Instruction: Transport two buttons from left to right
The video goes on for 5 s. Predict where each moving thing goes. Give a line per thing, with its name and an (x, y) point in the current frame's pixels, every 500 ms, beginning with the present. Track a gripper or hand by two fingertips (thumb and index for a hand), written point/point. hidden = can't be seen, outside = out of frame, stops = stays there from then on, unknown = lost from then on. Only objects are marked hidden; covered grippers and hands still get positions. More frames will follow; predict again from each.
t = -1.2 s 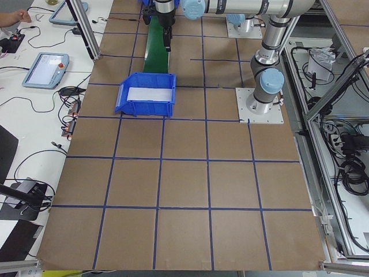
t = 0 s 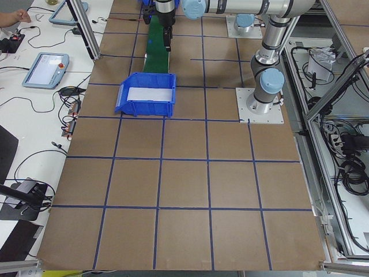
robot's right gripper: (164, 0)/outside (167, 8)/(155, 9) (167, 10)/(156, 10) (164, 11)/(159, 11) (161, 2)/(157, 1) outside outside outside outside outside outside

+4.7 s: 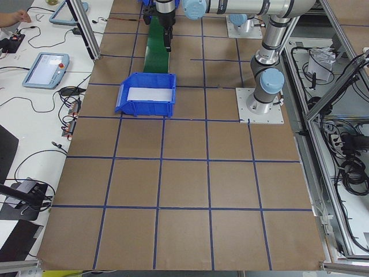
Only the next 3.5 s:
human hand: (28, 22)/(31, 21) (28, 22)/(31, 21) (28, 22)/(31, 21) (29, 21)/(32, 19) (30, 21)/(33, 16) (32, 20)/(34, 12) (32, 20)/(36, 12) (32, 20)/(38, 11)

